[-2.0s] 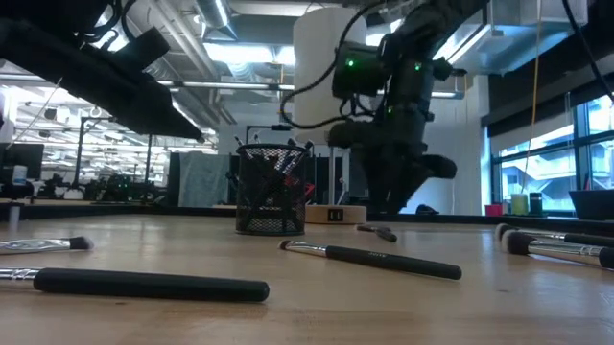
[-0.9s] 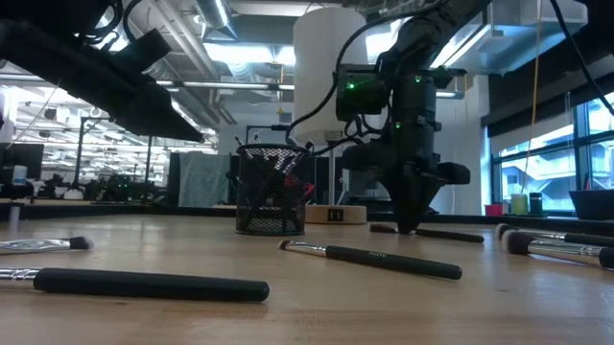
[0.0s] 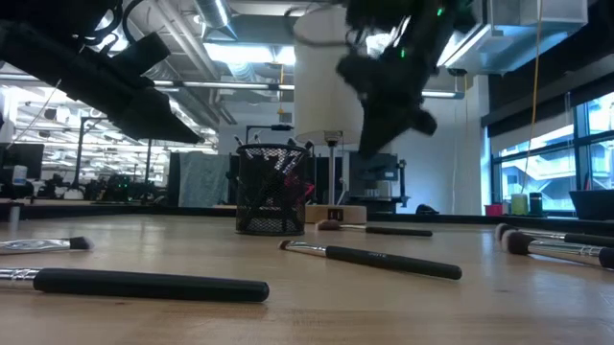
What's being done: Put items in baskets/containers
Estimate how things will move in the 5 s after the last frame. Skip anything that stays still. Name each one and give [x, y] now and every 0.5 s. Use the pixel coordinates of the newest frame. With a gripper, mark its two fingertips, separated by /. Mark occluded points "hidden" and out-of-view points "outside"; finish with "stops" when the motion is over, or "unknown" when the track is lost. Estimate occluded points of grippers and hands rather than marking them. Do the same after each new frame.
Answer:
makeup brush with reddish-brown bristles: [374, 229] [374, 229] [384, 229] [403, 226] [309, 102] [253, 101] [261, 152] [272, 178] stops
robot's left gripper: [193, 137]/[198, 141] [195, 132]/[199, 137] [194, 136]/[198, 140] [190, 145]/[194, 150] [188, 150]/[192, 154] [186, 152]/[189, 157] [185, 153]/[188, 158] [185, 153]/[188, 158] [185, 154]/[189, 157] [185, 154]/[188, 157] [188, 149]/[191, 153]
robot's right gripper: [361, 160]/[362, 161] [351, 235]/[357, 233] [389, 255]/[389, 255] [389, 226]/[390, 226] [311, 104]/[313, 105] [239, 113]/[242, 114] [246, 111]/[256, 114] [283, 93]/[296, 98] [502, 161]/[512, 159] [539, 226]/[549, 221] [571, 266]/[580, 260]

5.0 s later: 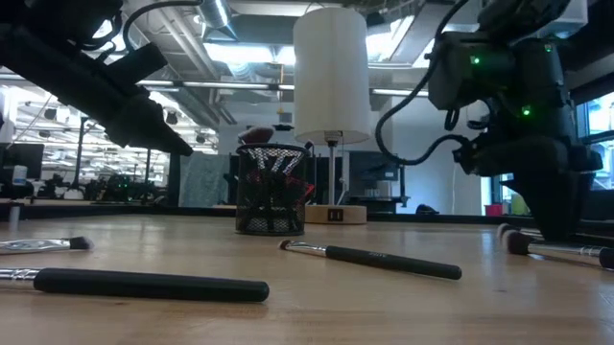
large fluffy powder brush: [572, 239] [499, 197] [329, 89] [282, 98] [266, 156] [260, 173] stops
angled blush brush: [600, 256] [600, 256] [600, 256] [600, 256] [600, 256] [600, 256] [600, 256] [600, 256] [602, 257] [604, 258] [449, 199]
robot's left gripper: [188, 149]/[191, 153] [188, 148]/[192, 152] [189, 147]/[193, 151] [189, 146]/[193, 150] [190, 139]/[195, 144] stops
robot's right gripper: [571, 266]/[580, 260] [492, 218]/[495, 219] [321, 78]/[325, 83] [279, 96]/[283, 99] [272, 111]/[287, 122] [315, 58]/[325, 79] [402, 130]/[417, 154] [552, 204]/[572, 218] [609, 282]/outside [578, 282]/[582, 281] [414, 204]/[418, 205]

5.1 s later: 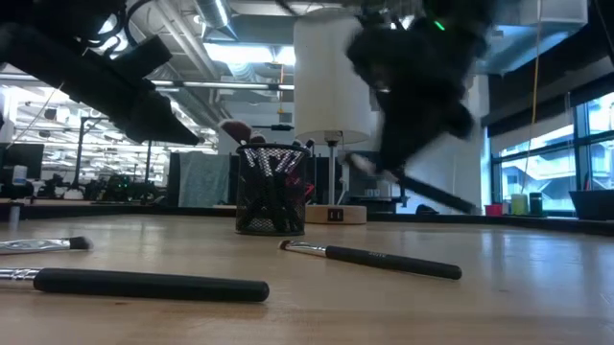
angled blush brush: [411, 184] [287, 90] [279, 97] [276, 142] [271, 181] [272, 188] stops
makeup brush with short gray-tipped bristles: [11, 247] [11, 247] [11, 247] [11, 247] [11, 247] [11, 247] [11, 247] [11, 247] [11, 247] [11, 248] [56, 214]
robot's left gripper: [193, 138]/[198, 142] [194, 145]/[197, 149] [192, 147]/[196, 152] [194, 146]/[197, 150] [193, 147]/[196, 151] [192, 147]/[196, 151] [206, 152]/[208, 151] [85, 202]/[91, 194] [22, 216]/[19, 218] outside [1, 264]/outside
robot's right gripper: [377, 174]/[382, 176] [275, 72]/[281, 75] [283, 90]/[288, 94] [278, 91]/[283, 97] [278, 104]/[289, 117] [308, 62]/[317, 75] [349, 47]/[359, 56] [366, 63]/[376, 71] [391, 95]/[400, 105] [398, 68]/[405, 84] [415, 53]/[420, 70]

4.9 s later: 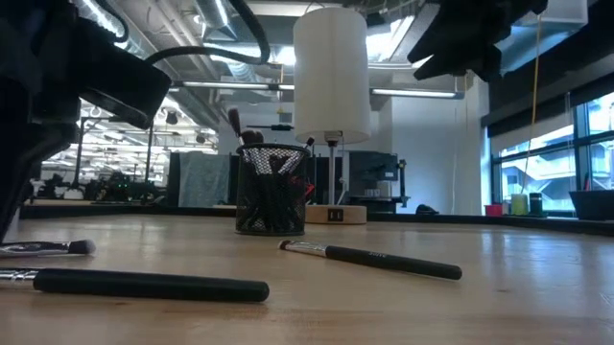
makeup brush with short gray-tipped bristles: [11, 250] [236, 70] [294, 81] [291, 133] [289, 175] [284, 178] [278, 181] stops
makeup brush with long black handle: [104, 283] [104, 283] [104, 283] [104, 283] [104, 283] [104, 283] [104, 283] [103, 284] [145, 231] [254, 98] [287, 92]
robot's left gripper: outside [253, 54]/[255, 53] [299, 68]/[301, 68] [302, 103]/[306, 102] [300, 119]/[315, 117] [301, 67]/[306, 53] [149, 154]/[111, 142] [71, 289]/[22, 302] [47, 277]/[39, 280] [238, 90]/[235, 94] [282, 81]/[279, 84]
robot's right gripper: [410, 59]/[416, 75] [421, 30]/[428, 46] [417, 26]/[423, 41] [423, 36]/[429, 51] [423, 36]/[429, 51] [425, 40]/[431, 54] [425, 37]/[431, 52] [425, 36]/[430, 52] [426, 36]/[431, 52] stops

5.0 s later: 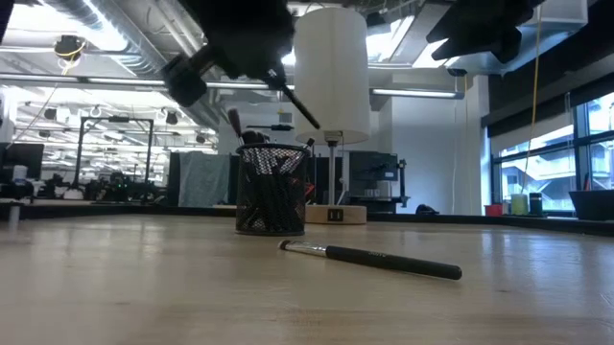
makeup brush with long black handle: [287, 92] [277, 100] [268, 110] [266, 126] [248, 150] [249, 153] [249, 153] [249, 153] hidden [249, 153] [249, 153]
robot's left gripper: [282, 81]/[279, 84] [276, 93]/[272, 95] [265, 99]/[260, 101] [265, 103]/[258, 107] [276, 92]/[259, 105] [322, 86]/[312, 90] [376, 200]/[357, 209] [347, 233]/[328, 240] [327, 261]/[318, 266] [363, 216]/[357, 222] [341, 247]/[330, 254]

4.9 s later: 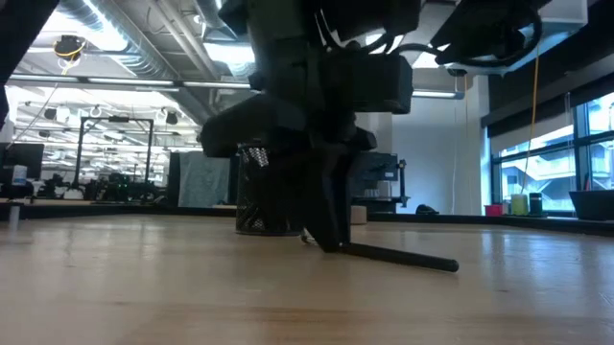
slim eyeshadow brush: [379, 253] [382, 252] [372, 230] [341, 179] [310, 127] [291, 99] [288, 106] [283, 119] [277, 134] [275, 143] [277, 149]
robot's left gripper: [341, 246]/[331, 252] [333, 254]/[330, 256] [333, 210]/[329, 213] [319, 78]/[315, 81] [289, 65]/[286, 67] [255, 101]/[253, 102] [275, 94]/[273, 95] [246, 118]/[246, 118] [252, 71]/[252, 71] [285, 101]/[282, 102] [280, 133]/[275, 134]

